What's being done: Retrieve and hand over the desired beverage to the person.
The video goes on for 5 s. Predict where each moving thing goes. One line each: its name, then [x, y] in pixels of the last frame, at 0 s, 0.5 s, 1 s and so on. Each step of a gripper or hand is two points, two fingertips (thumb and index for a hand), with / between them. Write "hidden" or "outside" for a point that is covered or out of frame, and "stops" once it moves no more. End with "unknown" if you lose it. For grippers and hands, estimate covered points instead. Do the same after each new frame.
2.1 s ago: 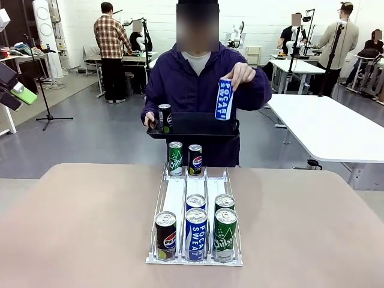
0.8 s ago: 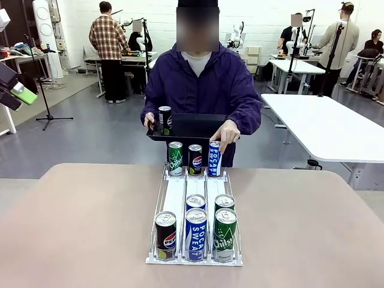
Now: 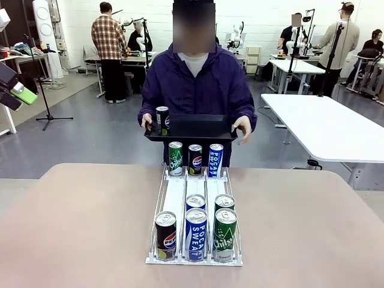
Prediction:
hand on the right: [232, 130]/[240, 143] [238, 134]/[231, 131] [238, 134]/[232, 132] [240, 132]/[234, 129] stops
robot's left gripper: [33, 102]/[20, 108] [33, 102]/[20, 108] [34, 103]/[22, 109] [114, 125]/[89, 124] [171, 155]/[135, 150] [178, 158]/[142, 154] [179, 158]/[142, 154] [208, 192]/[170, 186] [216, 203]/[180, 199] [213, 217]/[176, 213] [210, 218]/[174, 216]

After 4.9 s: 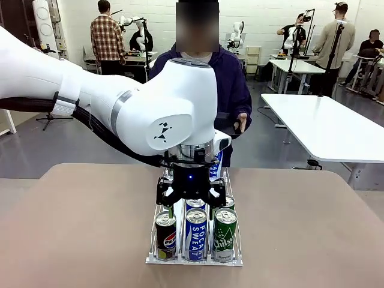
blue Pocari Sweat can: [196, 235] [196, 235] [196, 235] [195, 235] [195, 235] [194, 234] [201, 209] [207, 177] [211, 153] [212, 147] [213, 147]
blue Pocari Sweat can: [196, 219] [196, 219] [196, 219] [196, 219] [196, 219] [196, 219] [195, 228] [194, 235] stops
black serving tray: [196, 124] [196, 124] [196, 124] [196, 125] [196, 125] [196, 124] [196, 123] [196, 121] [196, 119] [195, 126] [192, 136]
black Pepsi can: hidden hidden hidden hidden hidden hidden [169, 116] [168, 114] [166, 112] [161, 118] [155, 126]
hand on the left: outside outside outside outside outside outside [155, 115]/[154, 124] [155, 114]/[154, 122] [154, 111]/[153, 120] [147, 116]/[146, 127] [139, 124]/[138, 136]
hand on the right: [242, 131]/[235, 128] [242, 131]/[235, 128] [242, 132]/[235, 128] [242, 132]/[235, 128] [242, 132]/[235, 128] [243, 132]/[236, 128] [243, 131]/[237, 127] [244, 128]/[237, 125] [244, 125]/[238, 123] [247, 127]/[242, 131] [252, 130]/[247, 141]
robot's left gripper: [211, 217]/[174, 215] [209, 221]/[173, 219] [211, 219]/[176, 218] [210, 218]/[175, 217] [198, 221]/[190, 220] [199, 221]/[192, 220] [212, 202]/[189, 200] [223, 134]/[195, 131] [227, 127]/[200, 125] stops

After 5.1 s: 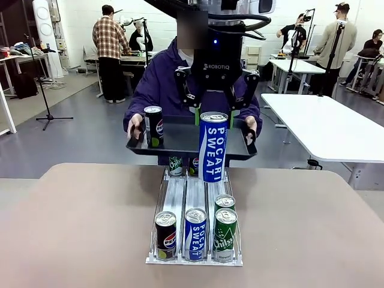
blue Pocari Sweat can: [213, 147] [212, 147] [212, 147] [212, 147] [212, 147] [212, 147] [204, 133] [199, 126] [200, 132] [201, 140] [201, 142]
black serving tray: [192, 138] [192, 147] [193, 150] stops
black Pepsi can: [154, 127] [151, 137] [151, 143] stops
hand on the left: [137, 125]/[136, 137] [133, 135]/[133, 147] [132, 140]/[133, 152] stops
hand on the right: [253, 130]/[248, 143] [250, 134]/[251, 150] [248, 137]/[251, 154] [249, 137]/[253, 151] [250, 139]/[254, 152] [251, 139]/[254, 152] [250, 140]/[254, 152] [250, 139]/[253, 152] [249, 138]/[253, 151] [249, 138]/[252, 152] [248, 138]/[252, 155]
robot's left gripper: [228, 126]/[200, 124] [228, 126]/[200, 124] [228, 126]/[200, 124] [228, 126]/[200, 124] [228, 126]/[200, 124] [228, 126]/[200, 124] [218, 116]/[193, 114] [209, 107]/[189, 105] [211, 118]/[192, 118] [212, 124]/[192, 123] [218, 119]/[188, 119]

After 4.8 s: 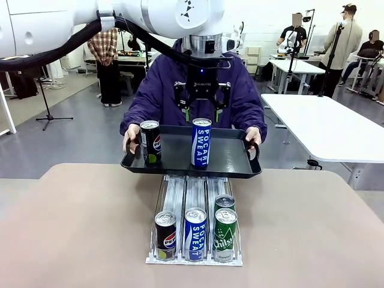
blue Pocari Sweat can: [201, 143] [201, 140] [202, 118] [222, 114] [243, 110] [266, 107] [294, 104] [313, 106] [326, 113] [337, 119] [342, 121]
black serving tray: [192, 151] [193, 149] [193, 128] [212, 124] [231, 121] [252, 118] [279, 115] [301, 118] [319, 125] [332, 130] [337, 132]
black Pepsi can: [151, 142] [152, 140] [156, 118] [181, 116] [207, 113] [237, 111] [284, 112] [316, 116] [337, 123] [351, 129] [356, 131]
hand on the left: [133, 139]/[133, 151] [134, 137]/[134, 150] [141, 117]/[140, 128] [164, 115]/[165, 127] [186, 114]/[190, 126] [215, 113]/[219, 126] [265, 119]/[267, 127] [305, 127]/[304, 131] [332, 134]/[329, 139] [349, 142]/[346, 147] [355, 146]/[354, 151]
hand on the right: [248, 140]/[251, 156] [248, 136]/[252, 153] [245, 118]/[248, 130] [254, 114]/[258, 123] [262, 110]/[267, 117] [270, 106]/[275, 111] [280, 103]/[277, 105] [285, 104]/[279, 106] [293, 109]/[287, 112] [306, 115]/[300, 118] [311, 117]/[305, 120]
robot's left gripper: [217, 121]/[188, 120] [220, 118]/[188, 117] [222, 106]/[186, 105] [166, 113]/[132, 107] [140, 119]/[107, 116] [143, 120]/[111, 117] [143, 120]/[110, 117] [131, 111]/[101, 110] [58, 101]/[42, 107] [23, 65]/[15, 81] [34, 66]/[25, 81]

